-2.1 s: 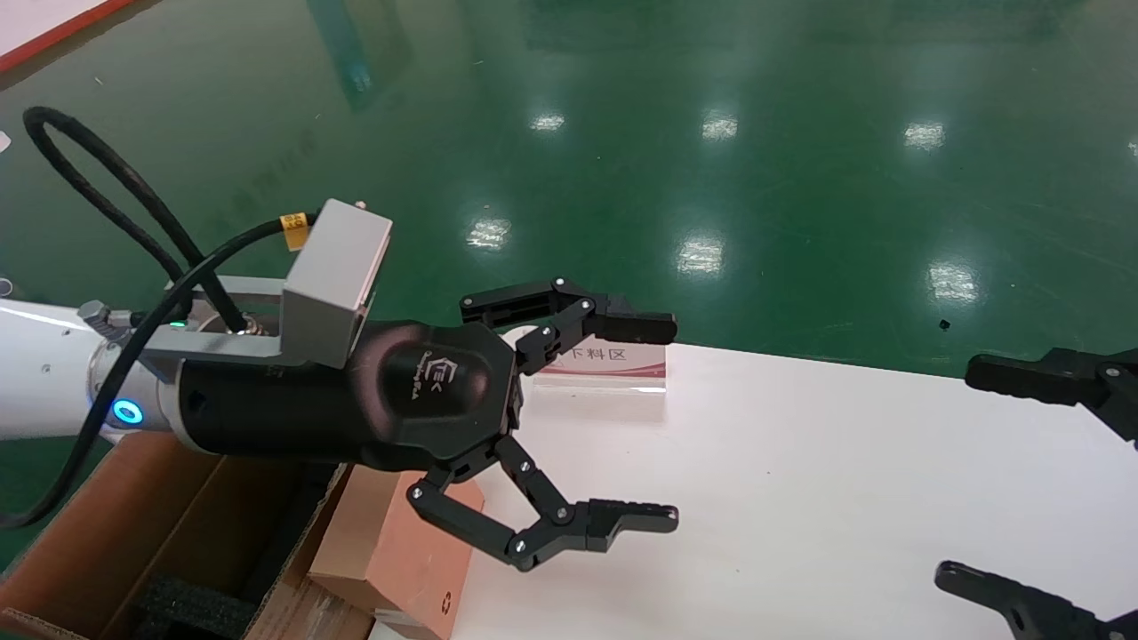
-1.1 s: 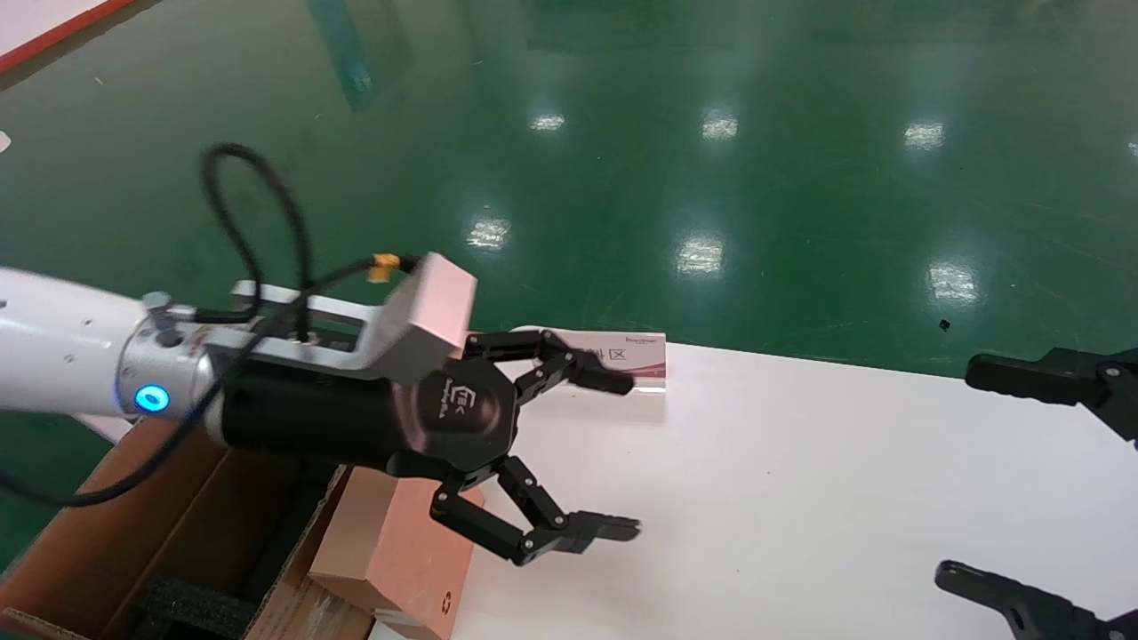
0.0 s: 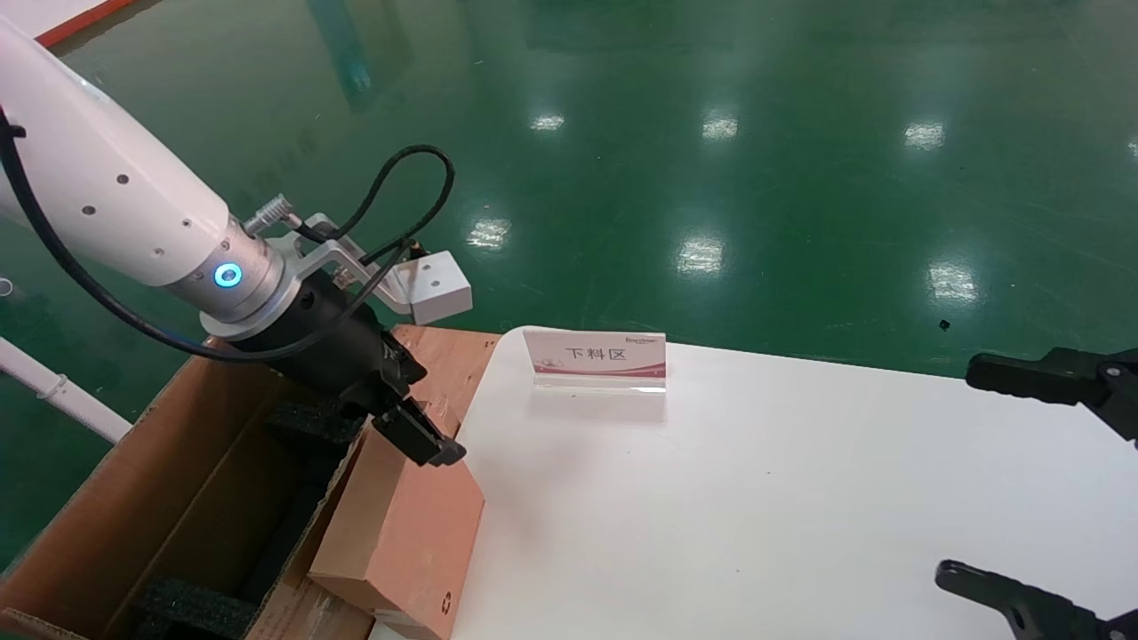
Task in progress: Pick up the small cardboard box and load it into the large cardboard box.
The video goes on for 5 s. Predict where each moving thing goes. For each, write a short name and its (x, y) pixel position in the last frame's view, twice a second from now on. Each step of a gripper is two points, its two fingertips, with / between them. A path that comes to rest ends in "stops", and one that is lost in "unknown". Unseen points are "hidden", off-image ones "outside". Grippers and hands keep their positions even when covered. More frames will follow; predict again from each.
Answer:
small cardboard box: (398, 519) (398, 519) (398, 519) (398, 519) (397, 519) (395, 519) (386, 524) (426, 430) (382, 225) (252, 211) (117, 341)
robot's left gripper: (474, 441)/(450, 374) (448, 441)/(419, 376) (429, 479)/(398, 415) (419, 507)/(387, 443) (415, 518)/(384, 454) (414, 517)/(385, 455) (412, 509)/(391, 465) (445, 420)/(433, 398) (388, 176)/(374, 158) (220, 122)/(205, 99) (118, 306)/(107, 285)
robot's right gripper: outside/(1130, 431) outside/(1130, 431) outside/(1130, 431) outside/(1130, 431) outside/(1131, 430) outside/(1128, 432) (1101, 626)/(1105, 444) (1068, 562)/(1072, 478) (1061, 527)/(1063, 505) (1061, 521)/(1062, 510) (1062, 537)/(1065, 496)

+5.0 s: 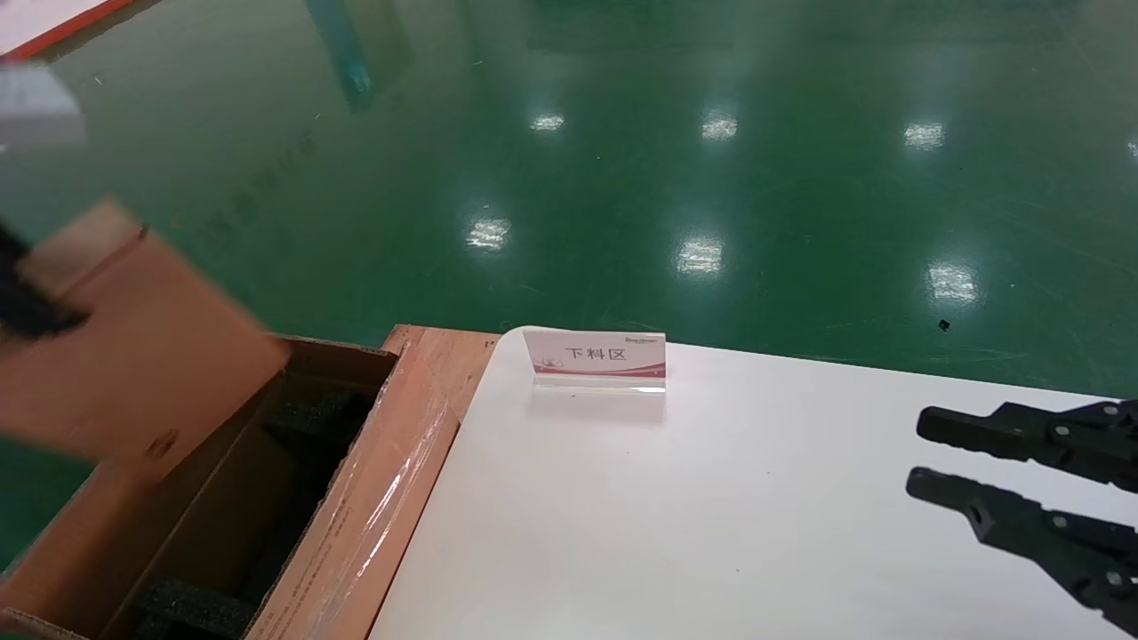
small cardboard box: (117, 341) (98, 432) (108, 450) (125, 479) (122, 477) (129, 462) (137, 453) (156, 466) (169, 487) (172, 495) (174, 497)
robot's left gripper: (118, 306)/(107, 285) (95, 390)/(81, 373) (125, 409)/(109, 396) (143, 438)/(127, 427) (141, 439)/(126, 428) (151, 419)/(136, 407) (162, 415)/(148, 405) (173, 425)/(161, 415) (180, 452)/(169, 442) (186, 466)/(175, 456) (188, 468)/(170, 453)
robot's right gripper: (1062, 537)/(1065, 496) (1078, 585)/(1083, 463) outside/(1115, 438) outside/(1130, 430) stops

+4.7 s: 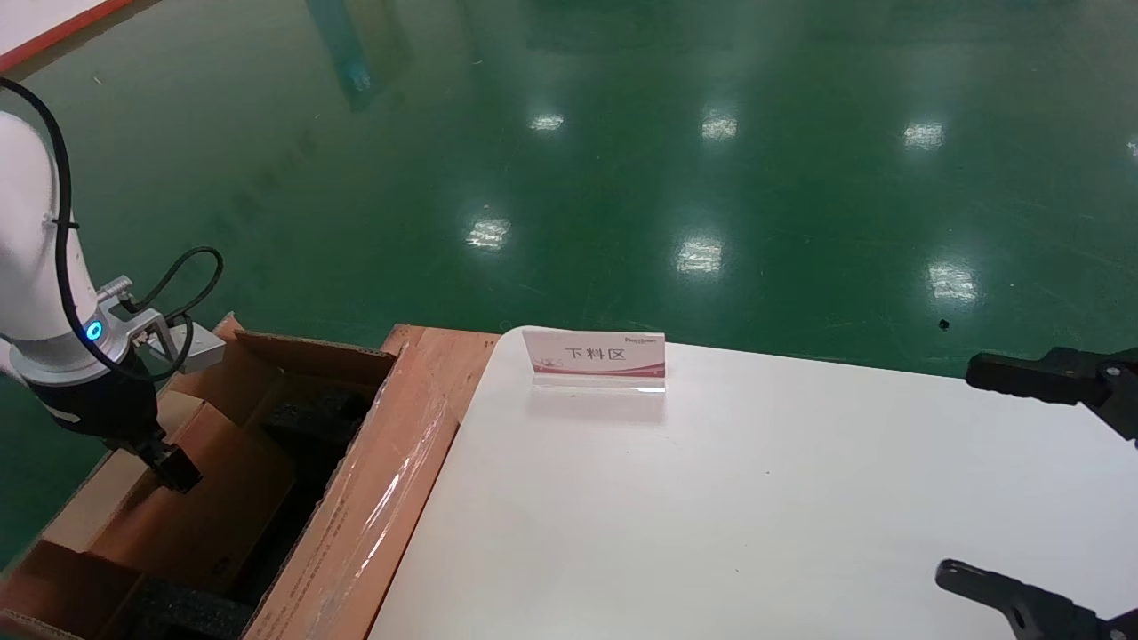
small cardboard box: (173, 496) (174, 498) (268, 544) stops
robot's left gripper: (187, 467)/(174, 456) (190, 471)/(166, 450) (211, 453)/(172, 418) (315, 324)/(273, 281) (387, 249)/(342, 205) (520, 317)/(485, 265) (656, 401)/(628, 328) (731, 457)/(710, 347) (689, 479)/(680, 327) (656, 484)/(650, 320) (656, 484)/(650, 320)

